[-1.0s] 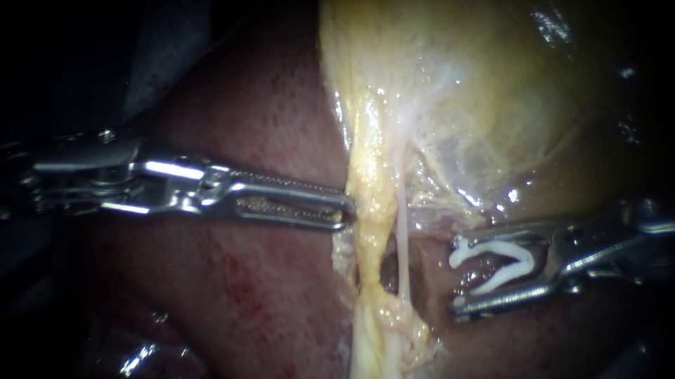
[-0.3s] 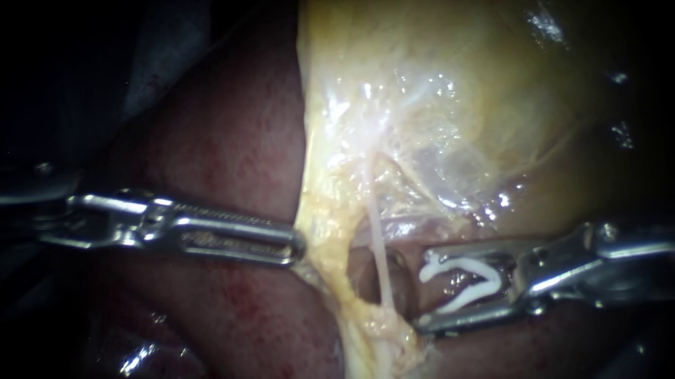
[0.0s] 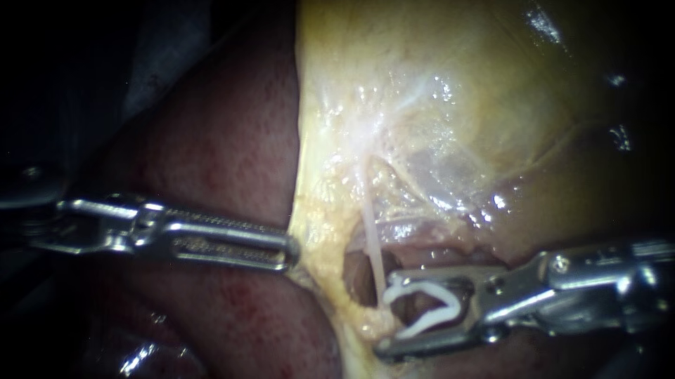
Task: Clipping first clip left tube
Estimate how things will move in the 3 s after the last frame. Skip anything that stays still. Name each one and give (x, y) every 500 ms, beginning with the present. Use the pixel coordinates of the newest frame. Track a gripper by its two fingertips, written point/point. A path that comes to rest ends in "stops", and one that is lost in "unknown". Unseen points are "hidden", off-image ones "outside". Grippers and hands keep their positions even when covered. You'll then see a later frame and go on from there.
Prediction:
white surgical clip: (423, 307) (391, 308) (370, 310) (344, 313) (336, 318) (332, 314) (329, 311)
right gripper: (391, 277)/(378, 352) (363, 279)/(346, 352) (344, 279)/(328, 348) (320, 285)/(302, 348) (311, 293)/(297, 345) (306, 297)/(296, 334) (301, 301)/(295, 322)

